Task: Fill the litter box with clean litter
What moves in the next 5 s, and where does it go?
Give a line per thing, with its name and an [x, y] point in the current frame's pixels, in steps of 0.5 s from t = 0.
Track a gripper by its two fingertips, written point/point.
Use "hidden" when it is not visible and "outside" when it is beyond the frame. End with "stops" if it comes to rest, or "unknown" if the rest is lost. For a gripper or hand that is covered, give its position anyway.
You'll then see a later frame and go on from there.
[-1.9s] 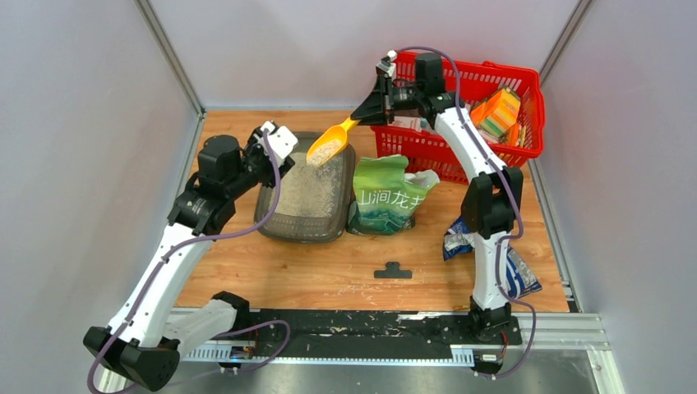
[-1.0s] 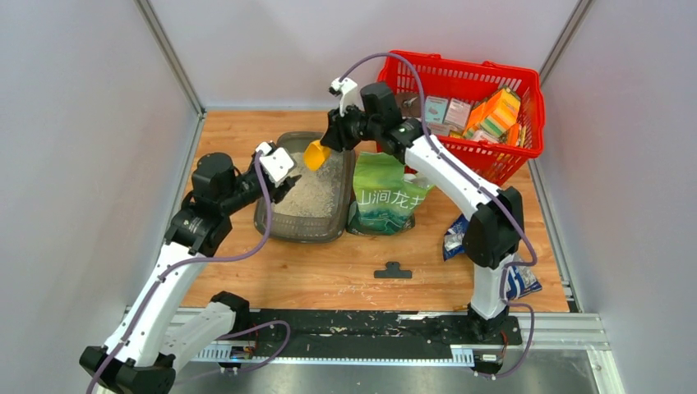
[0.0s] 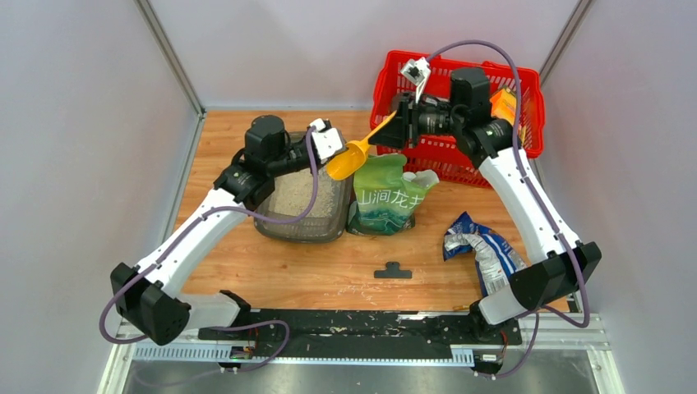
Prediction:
yellow scoop: [357, 151] [365, 152] [367, 156] [369, 154] [370, 152] [409, 143] [439, 144] [442, 140] [440, 141] [437, 152] [436, 167]
robot's left gripper: [349, 147]/[349, 148] [360, 146]/[360, 146] [365, 147]/[365, 147] [368, 143]/[368, 143] [368, 142]/[368, 142] [361, 141]/[369, 166] [375, 151]/[379, 166] [378, 167]/[378, 167] [376, 159]/[376, 159] stops
robot's right gripper: [369, 140]/[372, 136] [379, 140]/[381, 137] [386, 138]/[392, 136] [387, 137]/[395, 135] [390, 134]/[393, 133] [450, 95]/[454, 95] [451, 141]/[455, 137] [451, 136]/[454, 129] [445, 141]/[448, 134] [442, 153]/[445, 144] [441, 167]/[444, 159]

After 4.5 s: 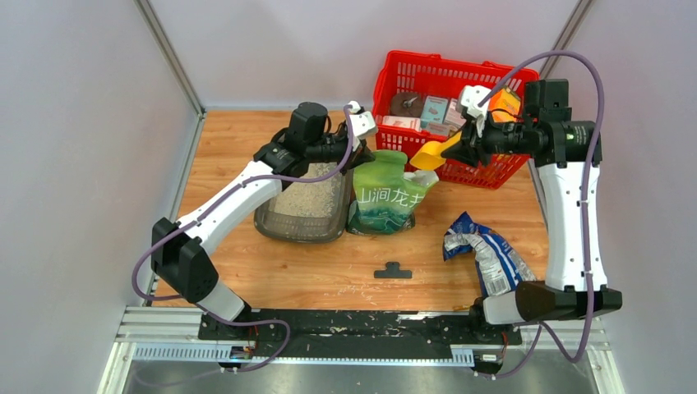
yellow scoop: [437, 152] [436, 168] [427, 178] [423, 191] [422, 181] hidden hidden hidden hidden [418, 188] [426, 188]
robot's right gripper: [442, 153]/[444, 145] [441, 167]/[444, 159] [428, 173]/[430, 166] [428, 183]/[434, 183] [426, 169]/[433, 170] [426, 177]/[433, 178] [420, 183]/[427, 183] [409, 185]/[416, 185] [413, 186]/[418, 187] [427, 179]/[428, 183] [447, 177]/[447, 182]

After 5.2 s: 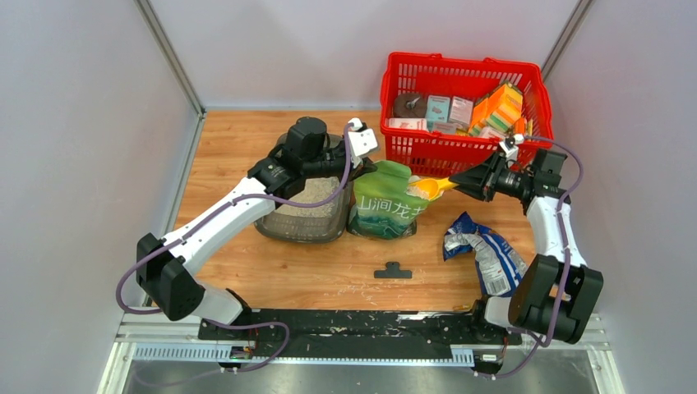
yellow scoop: [430, 187] [436, 187] [441, 185] [442, 184] [443, 183] [444, 180] [446, 180] [429, 169] [405, 154] [363, 138] [331, 130]
robot's left gripper: [376, 167]/[376, 167] [376, 168]/[376, 168] [378, 169]/[378, 169] [375, 167]/[375, 167] [374, 166]/[374, 166] [374, 164]/[374, 164] [374, 160]/[374, 160] [379, 142]/[383, 150] [330, 119]/[345, 134] [277, 132]/[295, 145] [263, 147]/[281, 162]
robot's right gripper: [450, 178]/[451, 182] [457, 177]/[457, 181] [464, 173]/[464, 177] [471, 172]/[472, 176] [470, 173]/[469, 177] [472, 170]/[471, 174] [475, 169]/[474, 174] [475, 163]/[474, 167] [444, 142]/[443, 147] [384, 116]/[383, 121] [345, 112]/[346, 115]

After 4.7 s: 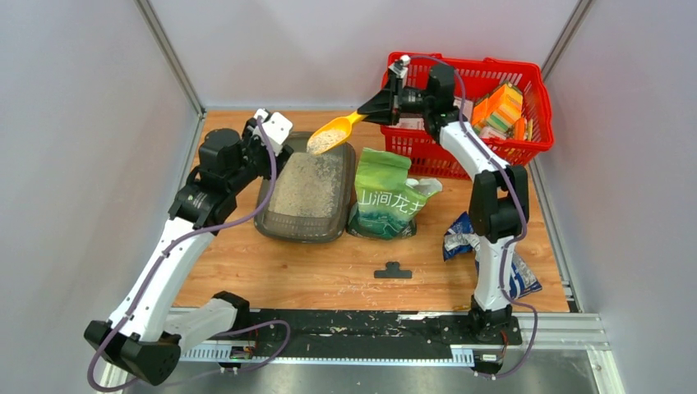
yellow scoop: [338, 130] [326, 131] [328, 145] [333, 136] [366, 104] [368, 68] [398, 99] [407, 110] [417, 116] [437, 138] [449, 160]
robot's left gripper: [270, 138]/[288, 152] [262, 154]/[279, 170] [270, 161]/[286, 177] [273, 157]/[290, 173] [265, 165]/[281, 179] [268, 172]/[281, 187] [301, 105]/[314, 110] [311, 91]/[311, 84] [300, 73]/[300, 62] [336, 138]/[347, 152] [359, 149]/[362, 171]
robot's right gripper: [359, 111]/[360, 115] [340, 116]/[343, 117] [320, 154]/[325, 149] [325, 141]/[330, 137] [389, 91]/[391, 96] [401, 57]/[399, 62] [420, 89]/[422, 92] [427, 99]/[431, 101] [435, 98]/[440, 99] [462, 114]/[467, 112] [458, 151]/[463, 147]

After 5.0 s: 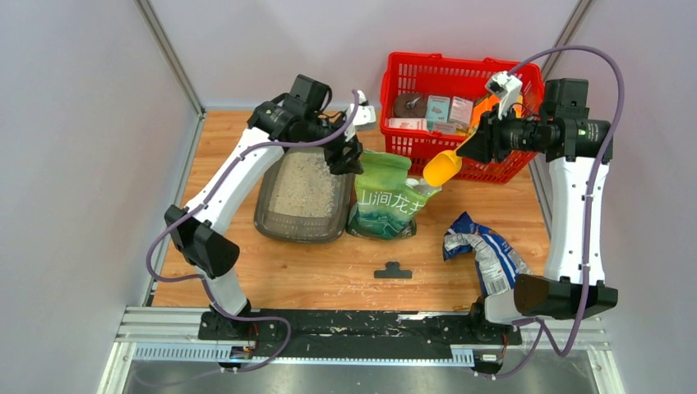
yellow scoop: [449, 162] [440, 160] [443, 158] [442, 173] [427, 184] [424, 200] [427, 183] hidden hidden [414, 197] [422, 194]
robot's left gripper: [361, 150]/[364, 172] [369, 165]/[369, 166] [365, 166]/[365, 166] [365, 166]/[365, 166] [364, 170]/[364, 170] [365, 173]/[365, 173] [373, 164]/[373, 164] [375, 167]/[375, 167] [378, 167]/[378, 167] [377, 168]/[377, 168] [371, 174]/[371, 174]
robot's right gripper: [458, 151]/[463, 148] [444, 152]/[447, 145] [446, 157]/[450, 150] [444, 174]/[448, 166] [428, 184]/[430, 177] [428, 190]/[434, 188] [434, 169]/[441, 169] [418, 187]/[425, 186] [410, 194]/[416, 194] [420, 190]/[423, 192] [438, 185]/[439, 190]

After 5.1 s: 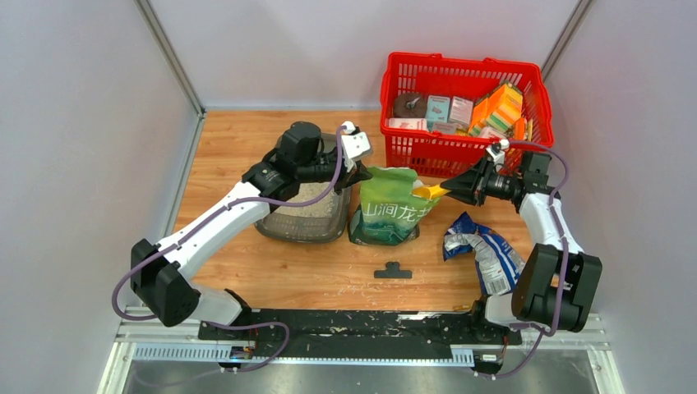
yellow scoop: [425, 193] [436, 192] [440, 194] [444, 188] [445, 187] [445, 190] [440, 195] [439, 195] [443, 188] [444, 193] [448, 189]
robot's right gripper: [442, 184]/[442, 189] [456, 180]/[455, 184] [462, 185]/[460, 188] [468, 177]/[467, 179] [472, 177]/[471, 179] [469, 179]/[469, 181] [460, 184]/[460, 188] [460, 186]/[458, 190] [469, 179]/[468, 183] [474, 182]/[472, 186] [477, 177]/[477, 180]

